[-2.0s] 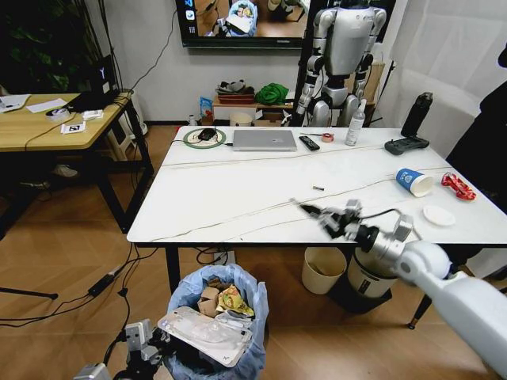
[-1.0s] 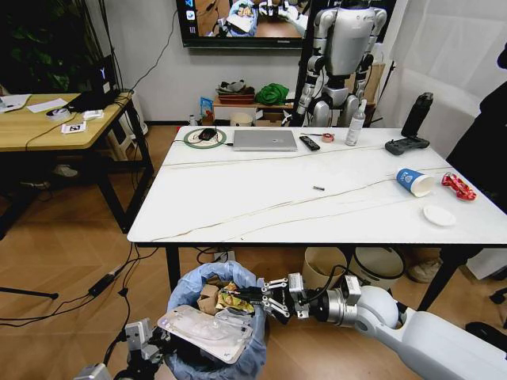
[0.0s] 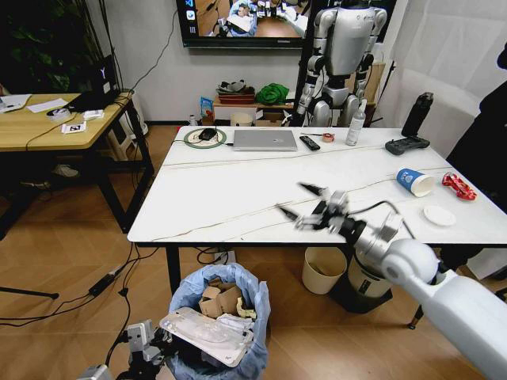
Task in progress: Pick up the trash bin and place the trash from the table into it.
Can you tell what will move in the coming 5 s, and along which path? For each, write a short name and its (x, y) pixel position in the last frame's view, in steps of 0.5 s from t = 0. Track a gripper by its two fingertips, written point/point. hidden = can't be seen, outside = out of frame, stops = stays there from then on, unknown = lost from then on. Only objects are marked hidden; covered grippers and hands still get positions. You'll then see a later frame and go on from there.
small dark battery: (318, 188) (318, 188) (318, 188) (318, 188) (318, 188) (318, 188) (318, 191) (267, 227) (236, 264) hidden hidden
robot's right gripper: (301, 184)/(283, 204) (347, 178)/(325, 185) (334, 183)/(316, 191) (333, 185)/(315, 193) (330, 186)/(315, 192) (322, 192)/(318, 194) (322, 195)/(322, 195) (287, 198)/(287, 198) (239, 284)/(239, 285) (242, 273)/(238, 284) (307, 197)/(289, 212)

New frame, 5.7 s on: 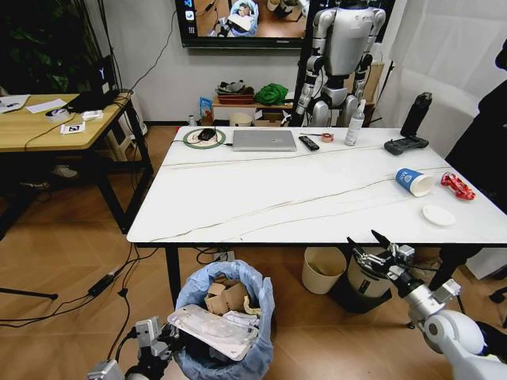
white plastic cup lid: (439, 215) (439, 215) (439, 215) (431, 216) (422, 216) (409, 216) (389, 216) (370, 216) (353, 216) (345, 216) (345, 216)
blue and white paper cup: (415, 182) (415, 182) (415, 182) (408, 182) (400, 183) (389, 183) (371, 183) (354, 183) (339, 183) (332, 183) (333, 183)
crushed red can: (459, 186) (459, 186) (459, 186) (452, 186) (444, 186) (433, 187) (415, 187) (397, 187) (382, 187) (375, 186) (376, 186)
robot's right gripper: (371, 233)/(352, 240) (384, 231)/(364, 237) (381, 238)/(361, 243) (381, 239)/(362, 244) (382, 239)/(363, 243) (386, 237)/(366, 242) (385, 237)/(365, 242) (384, 237)/(365, 242) (384, 237)/(364, 242) (385, 231)/(363, 238) (388, 206)/(364, 214)

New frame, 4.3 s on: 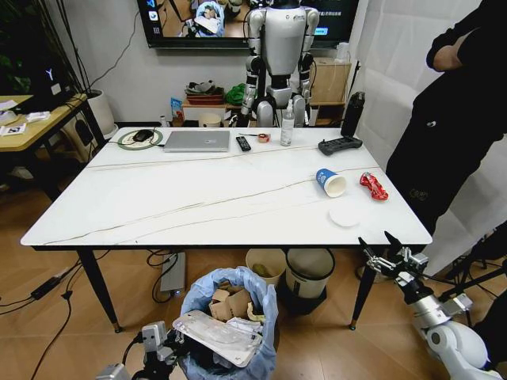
robot's right gripper: (384, 234)/(363, 240) (391, 219)/(367, 226) (359, 192)/(337, 200) (351, 215)/(330, 226) (344, 214)/(325, 225) (341, 216)/(330, 222) (337, 218)/(337, 218) (339, 214)/(337, 215) (344, 197)/(331, 204) (349, 205)/(328, 217) (344, 217)/(331, 225)

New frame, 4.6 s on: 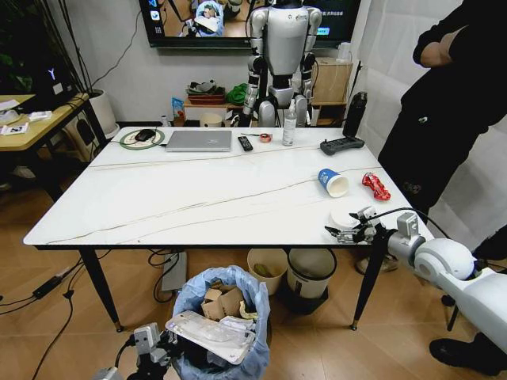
white plastic cup lid: (345, 218) (346, 217) (348, 216) (328, 211) (277, 236) (244, 286) (241, 297) (238, 308) (238, 313) stops
robot's right gripper: (348, 214)/(327, 226) (344, 218)/(333, 224) (341, 223)/(341, 223) (330, 201)/(330, 201) (258, 269)/(257, 269) (241, 302)/(241, 302) (235, 304)/(235, 305) (238, 294)/(235, 317) (247, 267)/(240, 303) (331, 173)/(308, 183) (346, 188)/(323, 188)

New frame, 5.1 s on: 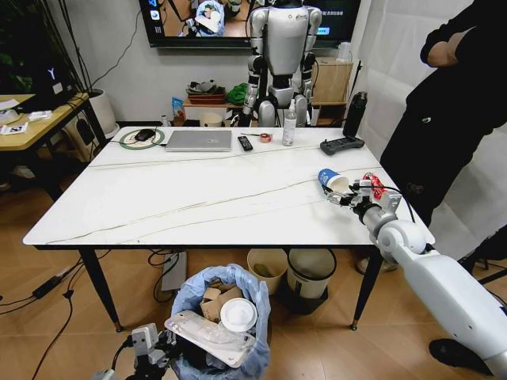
trash bin with blue liner: (220, 325) (219, 324) (218, 324) (219, 324) (220, 324) (217, 323) (215, 322) (215, 321) stops
blue and white paper cup: (333, 183) (333, 182) (333, 182) (329, 176) (303, 178) (242, 228) (210, 266) (203, 278) (205, 295) (211, 301) (217, 298)
robot's left gripper: (182, 314)/(182, 314) (181, 313)/(181, 313) (180, 312)/(180, 312) (180, 313)/(180, 313) (182, 312)/(182, 312) (178, 311)/(178, 311) (177, 310)/(178, 310) (177, 310)/(177, 310) (175, 308)/(175, 308) stops
robot's right gripper: (348, 187)/(325, 187) (341, 187)/(321, 187) (330, 187)/(322, 187) (326, 184)/(326, 184) (303, 176)/(303, 176) (246, 251)/(246, 251) (212, 284)/(212, 284) (203, 302)/(203, 302) (211, 303)/(208, 312) (220, 293)/(212, 324) (235, 287)/(224, 325)

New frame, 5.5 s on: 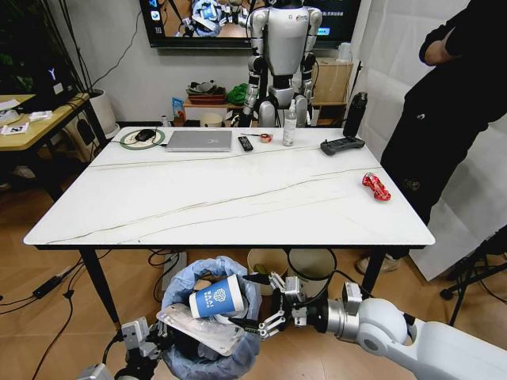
crushed red can: (376, 186) (376, 186) (376, 186) (376, 186) (376, 186) (376, 186) (376, 186) (376, 186) (377, 187) (370, 176) (360, 161)
robot's right gripper: (244, 280)/(235, 317) (269, 234)/(257, 265) (342, 172)/(321, 186) (391, 187)/(367, 191) (400, 188)/(376, 191) (405, 185)/(381, 187) (400, 192)/(376, 193) (391, 193)/(370, 194) (384, 194)/(374, 194) (386, 189)/(376, 189) (355, 164)/(346, 168)

